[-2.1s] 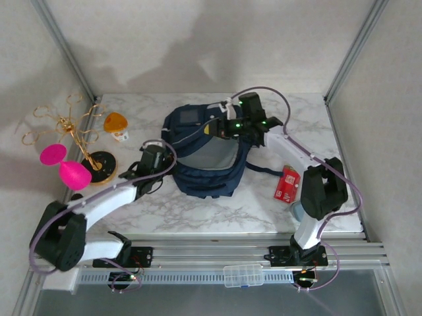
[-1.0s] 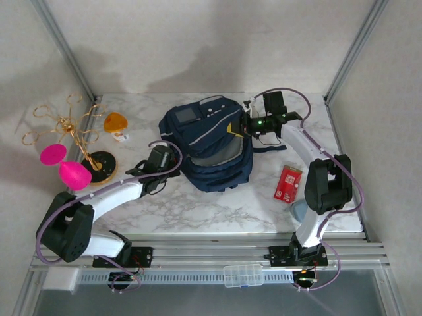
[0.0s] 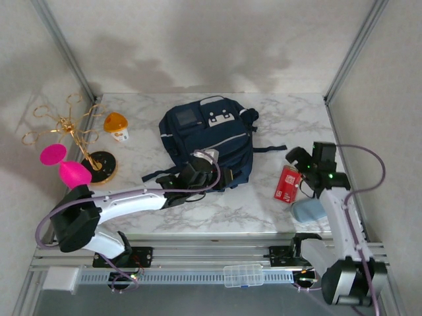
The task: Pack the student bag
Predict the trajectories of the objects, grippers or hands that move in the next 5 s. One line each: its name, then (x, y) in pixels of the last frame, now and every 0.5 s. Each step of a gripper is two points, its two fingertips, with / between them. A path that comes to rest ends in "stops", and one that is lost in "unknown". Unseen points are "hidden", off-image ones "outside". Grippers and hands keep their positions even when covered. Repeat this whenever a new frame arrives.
flat red box: (288, 184) (288, 184) (287, 182) (280, 172) (275, 162) (275, 162) (274, 161) (271, 159) (268, 156) stops
light blue oval case: (310, 209) (310, 209) (306, 205) (296, 188) (290, 174) (290, 174) (288, 171) (283, 166) (278, 160) (280, 157) (281, 155)
robot's left gripper: (221, 173)/(230, 173) (239, 180)/(250, 182) (234, 181)/(249, 184) (233, 179)/(249, 181) (240, 176)/(256, 177) (237, 175)/(254, 174) (231, 174)/(248, 173) (228, 174)/(245, 172) (226, 172)/(244, 170) (219, 152)/(235, 160) (217, 149)/(231, 160)
robot's right gripper: (292, 156)/(308, 174) (327, 186)/(335, 211) (316, 199)/(321, 223) (289, 175)/(301, 194) (287, 170)/(303, 186) (285, 169)/(300, 182) (284, 169)/(296, 179) (281, 165)/(287, 171) (283, 161)/(284, 164) (285, 158)/(286, 160) (285, 157)/(286, 159)

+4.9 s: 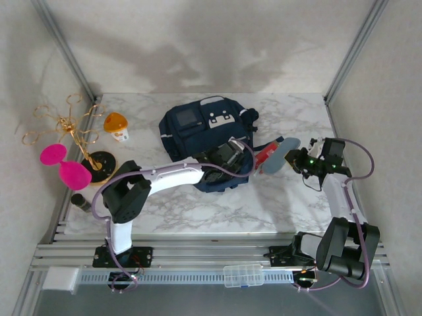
navy blue backpack: (208, 142) (207, 140) (206, 138) (206, 137) (208, 140) (211, 146) (214, 152) stops
flat red box: (268, 156) (267, 156) (266, 156) (266, 156) (268, 156) (271, 157) (274, 157) (276, 156) stops
light blue oval case: (281, 155) (281, 155) (280, 154) (278, 153) (266, 153) (249, 154) (232, 155) hidden hidden hidden hidden
robot's left gripper: (218, 152)/(232, 164) (217, 148)/(226, 155) (220, 142)/(229, 149) (228, 143)/(228, 143) (229, 135)/(229, 135) (233, 136)/(234, 136) (231, 134)/(232, 134) (232, 134)/(232, 134) (232, 132)/(232, 132) (231, 132)/(232, 132) (237, 136)/(240, 135)
robot's right gripper: (285, 157)/(286, 159) (285, 157)/(286, 159) (284, 156)/(285, 157) (283, 156)/(284, 157) (270, 151)/(271, 152) (234, 152)/(235, 154) (234, 146)/(240, 152) (224, 158)/(226, 159) (228, 148)/(230, 150) (229, 154)/(231, 155) (257, 144)/(260, 146)

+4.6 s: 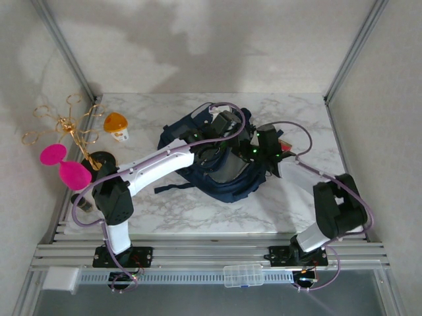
navy blue backpack: (214, 153) (214, 153) (214, 153) (214, 153) (214, 147) (213, 146) (213, 145) stops
flat red box: (278, 155) (278, 155) (278, 155) (278, 155) (281, 153) (282, 152) (283, 151) stops
robot's left gripper: (231, 131)/(231, 131) (237, 139)/(246, 138) (190, 149)/(206, 145) (178, 164)/(191, 157) (189, 164)/(197, 158) (196, 163)/(201, 158) (203, 162)/(204, 160) (204, 158)/(204, 158) (204, 155)/(204, 155) (203, 155)/(203, 155) (201, 155)/(201, 155)
robot's right gripper: (232, 149)/(234, 151) (260, 147)/(264, 150) (241, 167)/(248, 169) (239, 170)/(246, 172) (242, 153)/(248, 154) (244, 155)/(253, 157) (244, 156)/(255, 158) (239, 161)/(251, 163) (211, 174)/(220, 177) (214, 167)/(221, 170) (218, 169)/(221, 170)

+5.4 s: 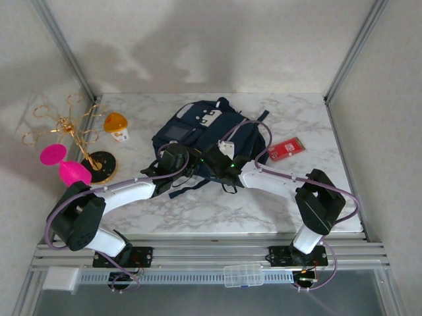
navy blue backpack: (210, 141) (210, 141) (209, 142) (208, 143) (206, 144) (203, 144) (200, 145) (198, 145) (195, 146) (192, 148) (190, 148)
robot's left gripper: (199, 154)/(200, 154) (193, 151)/(193, 151) (179, 151)/(183, 146) (192, 171)/(195, 163) (199, 162)/(199, 162) (174, 157)/(174, 157) (166, 161)/(173, 154) (183, 171)/(188, 163) (180, 165)/(180, 165) (157, 163)/(157, 163) (159, 164)/(159, 164)
robot's right gripper: (219, 166)/(222, 167) (230, 166)/(231, 166) (215, 174)/(215, 174) (213, 176)/(213, 176) (216, 175)/(216, 175) (226, 171)/(226, 171) (209, 175)/(209, 175) (207, 176)/(207, 176) (212, 173)/(212, 173) (212, 172)/(212, 172) (181, 180)/(185, 178)

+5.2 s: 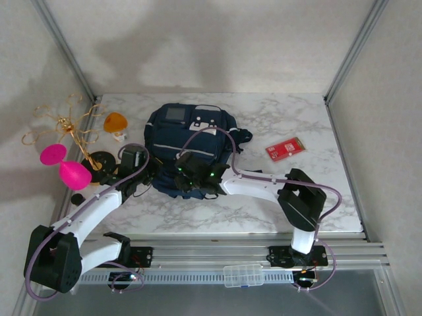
navy blue backpack: (190, 148) (190, 148) (196, 147) (199, 147) (201, 149) stops
robot's left gripper: (159, 164)/(159, 164) (159, 164)/(159, 164) (165, 162)/(165, 162) (156, 159)/(164, 151) (183, 171)/(188, 164) (185, 165)/(185, 165) (177, 163)/(177, 163) (176, 164)/(176, 164) (176, 161)/(176, 161) (175, 161)/(175, 161) (161, 164)/(166, 160)
robot's right gripper: (180, 181)/(185, 179) (184, 176)/(184, 176) (216, 170)/(216, 170) (202, 178)/(202, 178) (200, 178)/(200, 178) (201, 177)/(201, 177) (219, 168)/(219, 168) (227, 160)/(227, 160) (231, 157)/(231, 157) (235, 158)/(239, 158) (227, 159)/(237, 160)

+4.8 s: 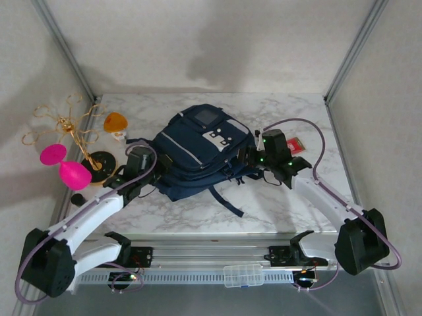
navy blue backpack: (201, 151) (201, 151) (201, 151) (201, 151) (201, 151) (201, 151) (207, 149) (210, 147) stops
robot's left gripper: (164, 164)/(168, 160) (170, 166)/(174, 162) (175, 164)/(179, 160) (172, 164)/(177, 160) (169, 166)/(177, 160) (188, 172)/(198, 165) (190, 158)/(201, 152) (195, 165)/(207, 160) (197, 163)/(210, 157) (185, 165)/(196, 159) (190, 162)/(200, 159)
robot's right gripper: (241, 154)/(249, 155) (210, 151)/(220, 152) (206, 153)/(217, 156) (210, 153)/(211, 154) (211, 149)/(212, 149) (213, 150)/(214, 150) (219, 147)/(219, 147) stops

